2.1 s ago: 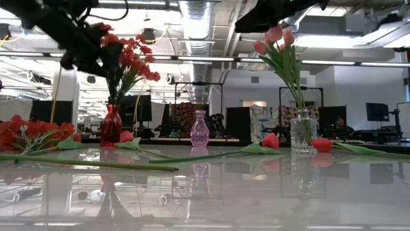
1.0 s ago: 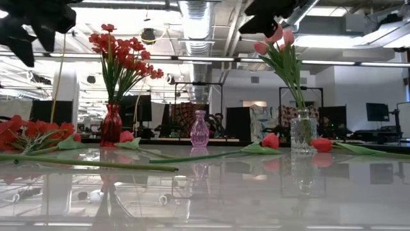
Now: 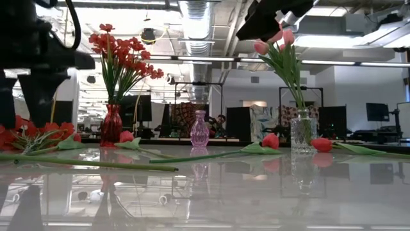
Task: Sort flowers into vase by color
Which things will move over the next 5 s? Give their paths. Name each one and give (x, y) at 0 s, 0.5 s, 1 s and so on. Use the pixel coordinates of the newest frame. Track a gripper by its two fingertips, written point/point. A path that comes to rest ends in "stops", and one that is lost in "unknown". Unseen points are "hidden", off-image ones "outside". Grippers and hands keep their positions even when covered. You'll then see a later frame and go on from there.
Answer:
bunch of red flowers: (31, 137) (31, 137) (55, 136) (92, 121) (123, 87) (147, 48) (152, 23) (161, 25) (149, 23) (151, 18) (143, 29)
long green flower stem: (88, 164) (88, 164) (80, 164) (74, 164) (80, 164) (84, 165) stops
red tulip: (59, 146) (59, 146) (71, 146) (84, 146) (86, 147) stops
robot's left gripper: (11, 129)/(38, 128) (10, 158)/(37, 155) (28, 154)/(38, 153) (56, 132)/(56, 132) (62, 116)/(62, 116) (133, 68)/(133, 68) (136, 48)/(136, 48) (154, 40)/(154, 40) (141, 54)/(141, 54) (148, 42)/(148, 42) (131, 54)/(131, 54)
robot's right gripper: (259, 12)/(239, 39) (273, 3)/(247, 33) (261, 14)/(240, 39) (269, 34)/(248, 57) (265, 29)/(245, 52) (262, 24)/(242, 49) (239, 20)/(224, 38) (218, 43)/(212, 54) (212, 48)/(210, 57) (211, 48)/(209, 57) (215, 53)/(212, 62)

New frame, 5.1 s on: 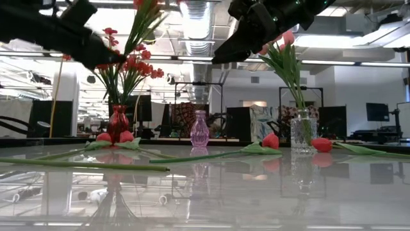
bunch of red flowers: (141, 32) (143, 31) (144, 37) (144, 44) (145, 50) (144, 56) (143, 62) (141, 64) (139, 65) (139, 65) (132, 65)
robot's left gripper: (126, 60)/(126, 60) (130, 58)/(130, 58) (136, 61)/(136, 61) (134, 68)/(134, 68) (132, 80)/(132, 80) (131, 86)/(131, 86) (128, 92)/(128, 92) (127, 93)/(127, 93) (124, 98)/(124, 98) (124, 97)/(124, 97) (126, 88)/(131, 90)

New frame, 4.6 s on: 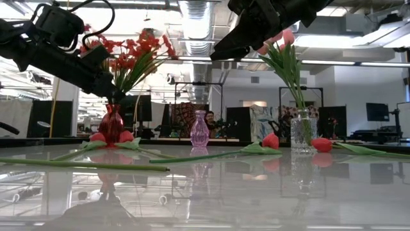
bunch of red flowers: (138, 65) (131, 65) stops
robot's left gripper: (124, 96)/(125, 97) (127, 87)/(132, 89) (115, 78)/(119, 79) (99, 76)/(99, 68) (60, 78)/(56, 64) (59, 51)/(46, 33) (72, 24)/(52, 2) (52, 15)/outside (77, 38)/(59, 22) (174, 60)/(168, 36) (219, 127)/(227, 120)
robot's right gripper: (215, 49)/(211, 58) (215, 52)/(212, 60) (214, 52)/(211, 60) (214, 52)/(212, 61) (214, 49)/(213, 60) (212, 37)/(214, 53) (218, 19)/(222, 41) (243, 22)/(243, 50) (279, 59)/(274, 80) (293, 80)/(297, 94) (313, 75)/(316, 92)

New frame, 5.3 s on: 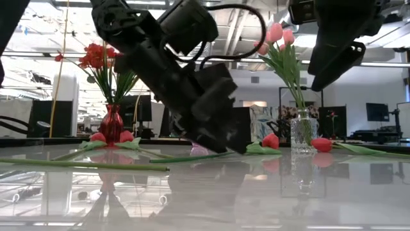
bunch of red flowers: (130, 65) (130, 67) (127, 71) stops
red tulip: (238, 150) (239, 151) (249, 96) (154, 25) (122, 8) (122, 12) (124, 15) (131, 17) (163, 25) (190, 32) (211, 39)
red tulip: (137, 146) (137, 146) (133, 139) (131, 143) stops
robot's left gripper: (226, 156)/(243, 156) (228, 166)/(238, 170) (227, 131)/(227, 131) outside outside outside outside outside (194, 28)/(188, 10) (143, 80)/(142, 75) (136, 62)/(134, 57)
robot's right gripper: (310, 75)/(314, 92) (308, 75)/(313, 92) (317, 66)/(320, 87) outside/(273, 8) outside outside outside outside outside (198, 38)/(199, 39) (209, 47)/(209, 47)

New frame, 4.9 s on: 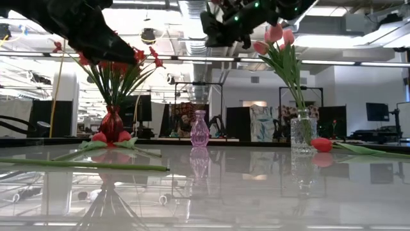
red tulip: (211, 37) (211, 46) (206, 58) (209, 65) (210, 71) (209, 74) (208, 75) (207, 78) stops
robot's left gripper: (136, 62)/(134, 56) (135, 65)/(134, 61) (136, 64)/(136, 61) (136, 65)/(137, 62) (137, 65)/(137, 62) (136, 65)/(137, 62) (136, 65)/(137, 62) (136, 65)/(137, 62) (136, 66)/(137, 63) (134, 68)/(127, 63) (139, 76)/(135, 70)
robot's right gripper: (206, 44)/(207, 44) (208, 53)/(209, 54) (204, 67)/(205, 67) (207, 74)/(208, 74) (208, 78)/(209, 78) (205, 79)/(206, 80) (204, 79)/(205, 80) (202, 78)/(207, 81) (208, 67)/(215, 72) (204, 16)/(206, 27) outside/(225, 9)

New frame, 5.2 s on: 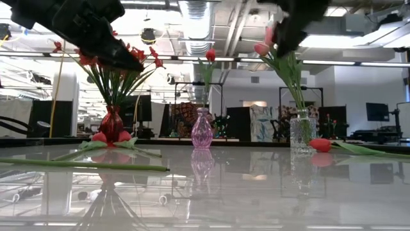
red tulip: (355, 149) (355, 149) (355, 149) (355, 149) (354, 149) (336, 134) (280, 68) (250, 56) (221, 44) (204, 41) (203, 51)
robot's right gripper: (282, 38)/(274, 56) (323, 106)/(328, 112) (349, 134)/(358, 136) (382, 153)/(390, 150) (379, 160)/(384, 159) (376, 154)/(376, 154) (248, 30)/(248, 31) (199, 9)/(199, 10) (202, 34)/(202, 34) (204, 43)/(204, 43) (207, 51)/(207, 52)

